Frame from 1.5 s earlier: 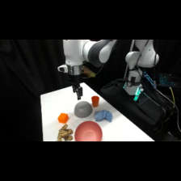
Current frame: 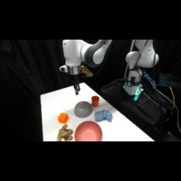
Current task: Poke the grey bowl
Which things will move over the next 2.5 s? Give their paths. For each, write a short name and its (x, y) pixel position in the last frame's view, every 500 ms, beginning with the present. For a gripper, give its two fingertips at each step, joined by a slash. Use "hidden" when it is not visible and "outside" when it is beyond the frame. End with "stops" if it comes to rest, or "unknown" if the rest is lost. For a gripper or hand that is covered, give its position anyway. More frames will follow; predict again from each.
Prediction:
black two-finger robot gripper: (77, 94)/(77, 94) (79, 97)/(78, 96) (80, 102)/(79, 101) (81, 104)/(81, 104) (81, 105)/(81, 104) (80, 101)/(80, 100)

